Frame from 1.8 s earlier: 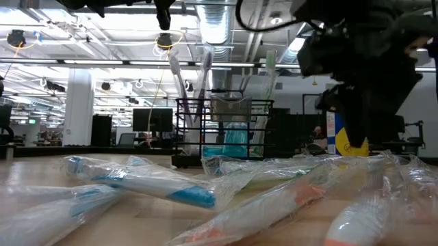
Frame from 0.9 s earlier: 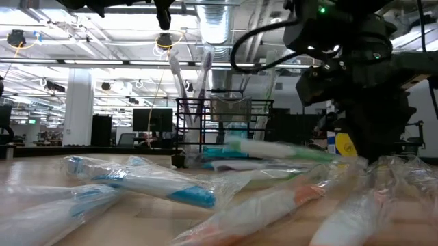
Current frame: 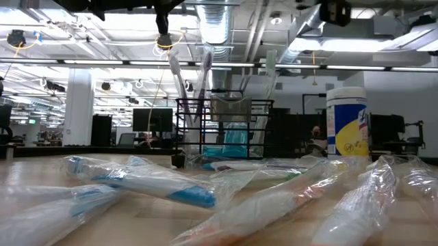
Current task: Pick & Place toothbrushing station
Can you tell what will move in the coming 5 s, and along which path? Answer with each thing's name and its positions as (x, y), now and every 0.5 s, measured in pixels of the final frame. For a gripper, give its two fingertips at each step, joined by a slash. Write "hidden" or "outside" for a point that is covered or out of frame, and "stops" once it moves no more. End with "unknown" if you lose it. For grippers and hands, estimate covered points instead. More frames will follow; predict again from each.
robot's left gripper: outside outside (201, 6)/outside outside outside outside outside outside outside outside outside
robot's right gripper: (299, 4)/(299, 5) (286, 30)/(287, 31) outside outside outside outside outside outside outside outside outside

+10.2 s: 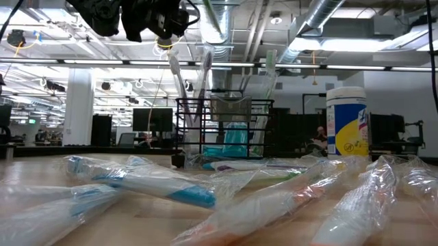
wrapped green and white toothbrush: (208, 10) (210, 13) (211, 12) (210, 14) (222, 18) (239, 17) (251, 14) (258, 15) (258, 28) (261, 56) (248, 67)
robot's left gripper: outside outside outside outside outside (192, 5)/outside outside outside stops
robot's right gripper: outside outside outside outside outside outside outside outside outside (258, 27)/(258, 27) (251, 37)/(252, 38)

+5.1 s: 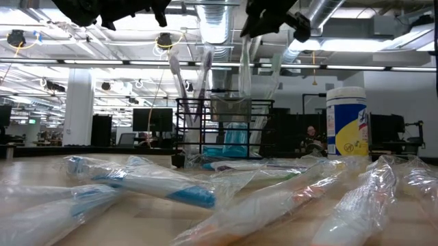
wrapped green and white toothbrush: (246, 70) (244, 68) (253, 71) (251, 92) (249, 103) (250, 104) stops
robot's left gripper: outside outside outside outside outside outside outside outside outside (199, 10)/(196, 1) (200, 34)/(199, 29)
robot's right gripper: (244, 36)/(245, 37) (240, 36)/(241, 36) (247, 35)/(248, 36) (245, 52)/(246, 53) (244, 59)/(244, 59) (246, 60)/(247, 60) (246, 65)/(252, 68) (238, 49)/(258, 61) outside outside (335, 11)/(375, 33)

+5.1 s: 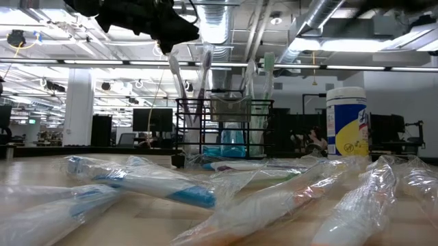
robot's left gripper: (199, 36)/(199, 31) (197, 29)/(196, 24) (198, 27)/(196, 22) (198, 26)/(197, 21) (198, 25)/(196, 19) (200, 3)/outside outside outside outside outside (119, 17)/outside
robot's right gripper: (300, 13)/(339, 36) (238, 17)/(259, 43) outside outside outside outside outside outside outside outside outside

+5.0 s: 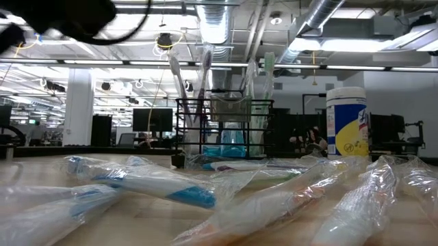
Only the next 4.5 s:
wrapped blue and white toothbrush: (144, 182) (144, 182) (144, 182) (143, 182) (143, 183) (152, 150) (169, 94) (177, 82) (184, 71) (190, 61)
wrapped white toothbrush with blue grip: (62, 208) (62, 208) (62, 208) (62, 208) (62, 208) (77, 200) (104, 186) stops
robot's left gripper: (119, 17)/outside (112, 122)/(158, 90) (99, 115)/(150, 80) (49, 162)/(104, 135) (70, 184)/(119, 162) (111, 188)/(114, 187) (179, 83)/(179, 83) outside (189, 23)/(189, 23) (193, 29)/(193, 29)

